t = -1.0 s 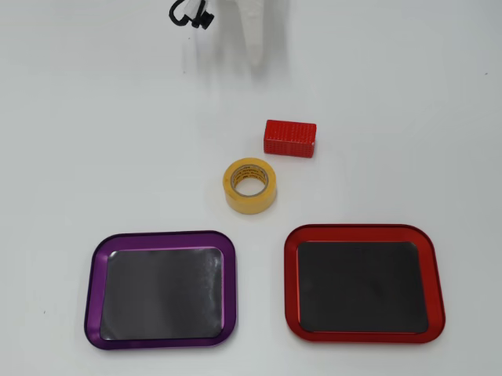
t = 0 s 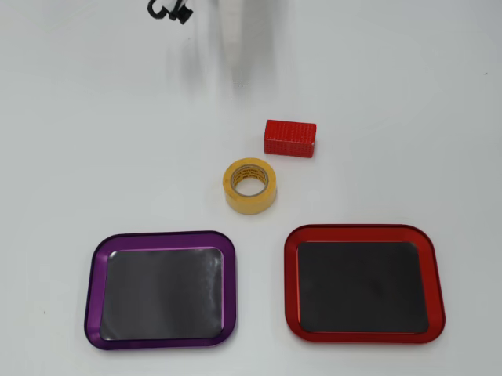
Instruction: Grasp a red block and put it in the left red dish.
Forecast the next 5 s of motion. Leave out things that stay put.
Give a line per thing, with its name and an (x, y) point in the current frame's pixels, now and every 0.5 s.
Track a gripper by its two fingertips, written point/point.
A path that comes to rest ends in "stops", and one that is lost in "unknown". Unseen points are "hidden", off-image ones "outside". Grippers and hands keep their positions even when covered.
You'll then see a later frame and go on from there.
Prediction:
red block: (289, 139) (289, 139) (289, 139) (289, 139) (289, 139) (289, 127) (360, 85) (421, 165) (409, 282) (409, 308) (405, 307)
gripper: (232, 61)/(232, 61) (270, 55)/(276, 65) (297, 103)/(313, 135) (288, 125)/(301, 157) (274, 126)/(283, 156) (274, 126)/(277, 133) (345, 106)/(352, 108) (422, 197)/(431, 199) (401, 266)/(408, 271) (394, 230)/(421, 250) (378, 149)/(403, 172)

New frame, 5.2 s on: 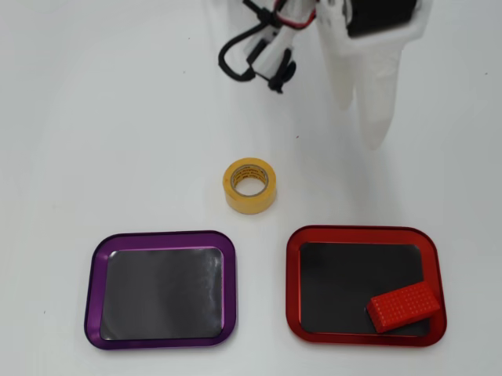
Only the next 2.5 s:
gripper: (353, 122)/(374, 145) (288, 21)/(301, 40) (264, 43)/(272, 52) (259, 68)/(265, 77) (258, 64)/(260, 67) (257, 60)/(257, 61)

